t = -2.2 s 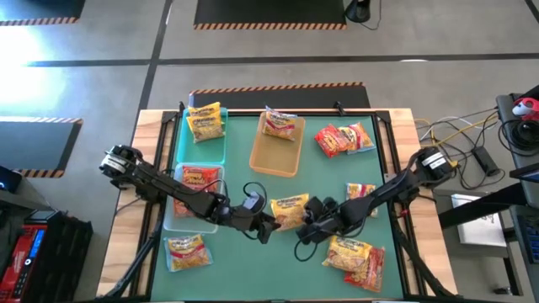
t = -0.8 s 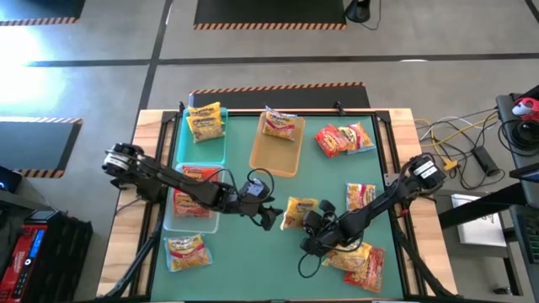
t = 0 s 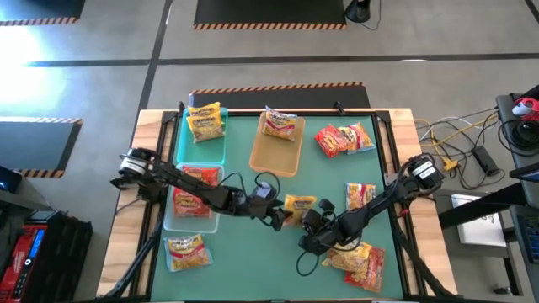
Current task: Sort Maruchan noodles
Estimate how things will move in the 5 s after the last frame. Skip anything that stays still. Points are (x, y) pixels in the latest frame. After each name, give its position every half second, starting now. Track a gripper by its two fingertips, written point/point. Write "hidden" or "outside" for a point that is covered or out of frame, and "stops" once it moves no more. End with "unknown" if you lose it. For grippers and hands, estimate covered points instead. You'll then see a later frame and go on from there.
yellow noodle packet: (298, 210) (298, 210) (298, 210) (298, 210) (299, 211) (296, 202) (275, 168) (238, 147) (208, 131) (208, 135) (207, 138)
robot's left gripper: (284, 204)/(292, 213) (286, 202)/(294, 211) (287, 201)/(292, 207) (289, 203)/(291, 205) (289, 204)/(290, 205) (289, 197)/(290, 198) (268, 160)/(269, 161) (224, 130)/(226, 131) (202, 129)/(204, 129) (200, 132)/(202, 132) (193, 132)/(199, 133)
robot's right gripper: (302, 222)/(302, 222) (301, 222)/(301, 222) (301, 222)/(301, 222) (301, 222)/(301, 222) (308, 219)/(308, 219) (309, 217)/(309, 217) (309, 217)/(309, 217) (308, 206)/(308, 206) (305, 189)/(305, 189) stops

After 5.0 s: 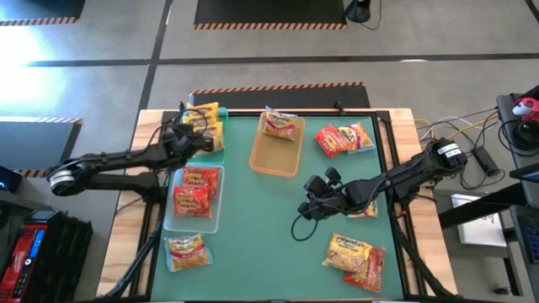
yellow noodle packet: (207, 138) (205, 149) stops
blue-edged multicolour noodle packet: (188, 252) (188, 252) (188, 252) (188, 252) (188, 252) (188, 252) (188, 252) (209, 255) (235, 258) (246, 258) (247, 256)
robot's left gripper: (193, 132)/(199, 133) (192, 125)/(200, 125) (223, 148)/(229, 149) (230, 206)/(235, 209) (182, 246)/(190, 250) (184, 253)/(191, 254) (187, 253)/(191, 254) (209, 265)/(213, 266) (247, 263)/(249, 265) (248, 275)/(251, 276) (236, 279)/(239, 280)

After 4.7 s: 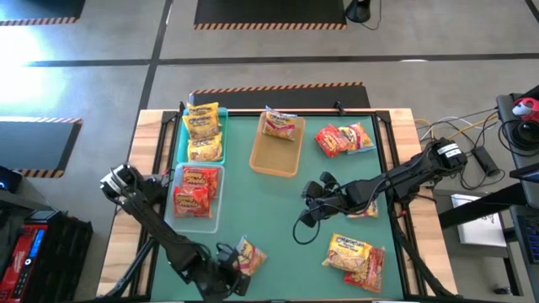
blue-edged multicolour noodle packet: (247, 258) (247, 254) (260, 237) (268, 226) (268, 226) (268, 226) (274, 220) (278, 215) stops
robot's left gripper: (243, 281)/(246, 283) (232, 269)/(236, 271) (248, 239)/(251, 241) (257, 241)/(261, 243) (261, 252)/(265, 252) (251, 243)/(255, 243) (256, 223)/(260, 224) (259, 215)/(262, 216) (267, 221)/(270, 223) (270, 219)/(273, 220) (264, 213)/(267, 214)
robot's right gripper: (302, 196)/(302, 196) (301, 196)/(301, 196) (301, 196)/(301, 196) (301, 196)/(301, 196) (294, 197)/(294, 197) (292, 191)/(292, 191) (291, 186)/(291, 186) (291, 183)/(291, 183) (292, 186)/(292, 186) (291, 191)/(291, 191) (291, 191)/(291, 191)

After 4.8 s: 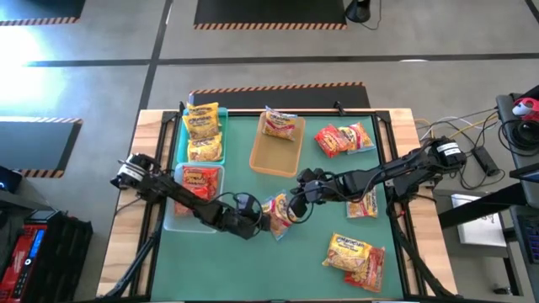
robot's right gripper: (291, 191)/(291, 191) (290, 196)/(291, 195) (288, 203)/(293, 198) (280, 209)/(286, 204) (280, 211)/(286, 207) (281, 212)/(287, 207) (282, 217)/(287, 212) (284, 220)/(289, 215) (283, 216)/(289, 211) (287, 214)/(294, 209) (289, 209)/(297, 203)

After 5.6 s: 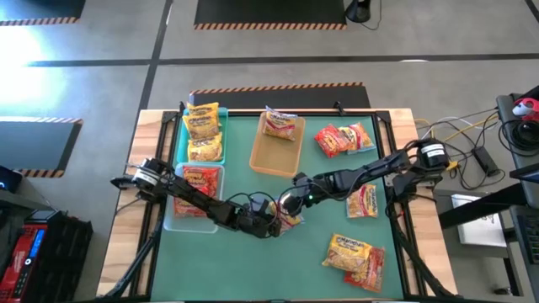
blue-edged multicolour noodle packet: (285, 214) (284, 214) (284, 215) (284, 216) (285, 216) (284, 215) (281, 207) (280, 171) (286, 138) (282, 131) (279, 131)
robot's left gripper: (272, 219)/(275, 220) (272, 219)/(275, 220) (273, 216)/(276, 218) (265, 208)/(268, 210) (259, 204)/(262, 206) (257, 202)/(260, 204) (255, 203)/(258, 205) (255, 201)/(258, 203) (255, 185)/(259, 186) (254, 172)/(258, 173) (254, 170)/(257, 170)
robot's right gripper: (284, 206)/(292, 200) (282, 211)/(290, 206) (283, 211)/(289, 207) (284, 211)/(289, 207) (284, 212)/(288, 208) (281, 210)/(284, 207) (279, 204)/(281, 203) (280, 169)/(281, 167) (290, 133)/(292, 130) (290, 130)/(291, 126) (281, 134)/(281, 130)

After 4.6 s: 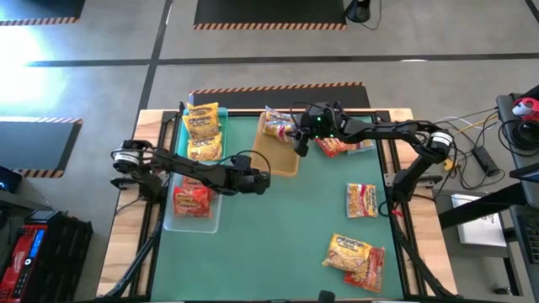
blue-edged multicolour noodle packet: (361, 200) (361, 200) (361, 200) (361, 200) (361, 200) (361, 200) (361, 200) (361, 200) (340, 202) (320, 199) (312, 199)
robot's left gripper: (254, 171)/(257, 171) (254, 170)/(257, 170) (254, 169)/(257, 170) (254, 169)/(258, 170) (258, 172)/(261, 173) (266, 181)/(269, 183) (268, 189)/(271, 191) stops
robot's right gripper: (287, 132)/(289, 128) (281, 135)/(282, 132) (281, 130)/(282, 125) (285, 120)/(288, 113) (300, 125)/(303, 120) (311, 176)/(313, 172) (345, 193)/(348, 190) (365, 200)/(368, 197) (345, 204)/(348, 201) (312, 200)/(314, 198) (315, 199)/(318, 198)

